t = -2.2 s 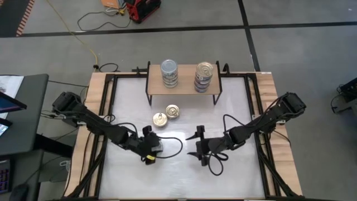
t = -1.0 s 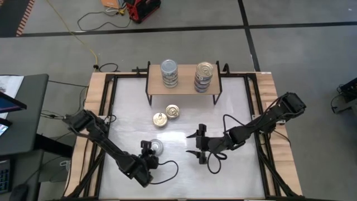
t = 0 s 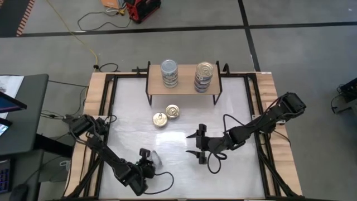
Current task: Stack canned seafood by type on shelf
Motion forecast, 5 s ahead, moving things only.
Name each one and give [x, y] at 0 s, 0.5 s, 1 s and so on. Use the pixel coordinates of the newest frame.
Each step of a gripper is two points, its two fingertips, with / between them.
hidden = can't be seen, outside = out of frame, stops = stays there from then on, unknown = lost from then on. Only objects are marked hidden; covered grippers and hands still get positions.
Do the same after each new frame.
silver seafood can: [155, 159] [155, 163] [156, 167] [156, 161] hidden hidden hidden hidden [155, 141] [153, 140] [152, 138]
robot's left gripper: [152, 163]/[152, 163] [154, 162]/[154, 162] [145, 153]/[146, 155] [151, 153]/[158, 163] [152, 150]/[160, 159] [152, 150]/[159, 158] [148, 145]/[154, 150] [148, 143]/[154, 148] [149, 136]/[158, 142] [149, 143]/[155, 148] [151, 142]/[153, 146]
robot's right gripper: [186, 151]/[187, 138] [186, 150]/[187, 137] [186, 152]/[187, 139] [188, 157]/[188, 144] stops

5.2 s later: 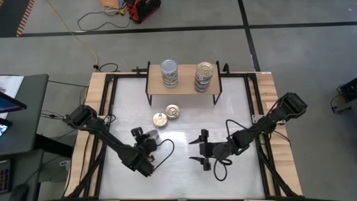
silver seafood can: [152, 137] [156, 117] [159, 99] [161, 85] [163, 70] [164, 65] [165, 65] [166, 65] [167, 66] stops
robot's left gripper: [149, 135]/[151, 139] [154, 111]/[155, 115] [166, 95]/[166, 99] [165, 67]/[164, 71] [164, 62]/[162, 66] [164, 60]/[163, 64] [165, 59]/[164, 64] [166, 59]/[164, 65] [167, 62]/[165, 68] [170, 66]/[168, 73] [172, 68]/[170, 75]
robot's right gripper: [189, 158]/[189, 144] [196, 145]/[197, 131] [195, 137]/[197, 123] [195, 133]/[198, 120] [195, 127]/[198, 114] [193, 124]/[197, 112] stops

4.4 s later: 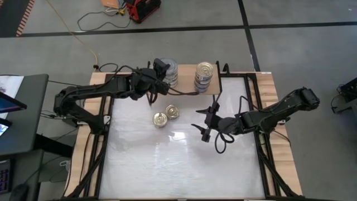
robot's left gripper: [169, 65]/[167, 72] [172, 68]/[169, 74] [173, 68]/[170, 74] [173, 67]/[170, 74] [174, 67]/[171, 73] [175, 69]/[172, 76] [171, 100]/[168, 108] [157, 122]/[155, 130] [155, 123]/[152, 128] [155, 123]/[154, 126] [156, 125]/[155, 125]
robot's right gripper: [192, 124]/[196, 112] [191, 124]/[196, 112] [191, 124]/[196, 112] [191, 124]/[196, 112] [191, 125]/[196, 112] [191, 125]/[195, 112] [194, 128]/[197, 115] [195, 129]/[198, 116] [194, 133]/[197, 120] stops

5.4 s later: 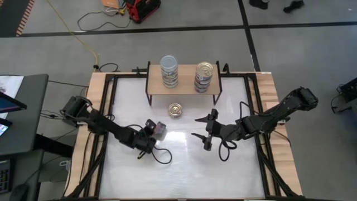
gold-lidded can with blue label: [160, 129] [161, 131] [161, 132] [162, 133] [163, 134] [175, 132] [191, 120] [195, 113] stops
robot's left gripper: [154, 130]/[154, 130] [155, 135]/[155, 135] [160, 126]/[159, 137] [163, 125]/[160, 135] [163, 130]/[161, 137] [173, 129]/[172, 135] [189, 116]/[190, 121] [193, 109]/[192, 113] stops
robot's right gripper: [192, 134]/[195, 121] [192, 134]/[195, 120] [193, 140]/[194, 126] [194, 139]/[195, 126] [194, 139]/[195, 126] [202, 146]/[202, 132] [211, 136]/[213, 128] [209, 123]/[210, 118] [208, 123]/[210, 111] [203, 120]/[203, 109] [201, 116]/[202, 104]

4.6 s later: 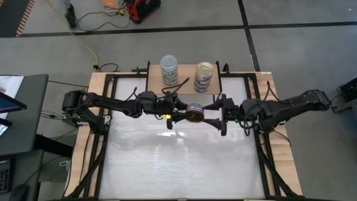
gold-lidded can with blue label: [195, 113] [195, 112] [195, 111] [195, 111] [197, 107] [207, 90] [212, 75] [212, 69] [214, 67] [211, 67] [210, 65]
robot's left gripper: [193, 108]/[192, 115] [193, 107]/[193, 114] [193, 107]/[193, 114] [193, 104]/[192, 114] [185, 98]/[185, 113] [179, 111]/[181, 126] [178, 107]/[181, 122] [178, 91]/[182, 106] [180, 93]/[182, 108] stops
robot's right gripper: [202, 120]/[203, 107] [200, 115]/[200, 104] [196, 115]/[196, 107] [196, 114]/[196, 106] [197, 113]/[198, 106] [209, 99]/[210, 92] [213, 75]/[216, 71] [211, 72]/[213, 68] [213, 66]/[214, 63] [211, 66]/[211, 66] [212, 63]/[213, 64]

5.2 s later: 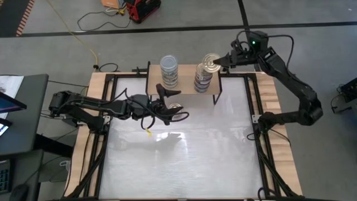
robot's left gripper: [181, 93]/[183, 106] [183, 77]/[186, 93] [193, 61]/[195, 78] [205, 59]/[205, 75] [202, 55]/[203, 71] [201, 55]/[203, 71] [201, 57]/[203, 73] [201, 58]/[202, 74] [201, 59]/[202, 74] stops

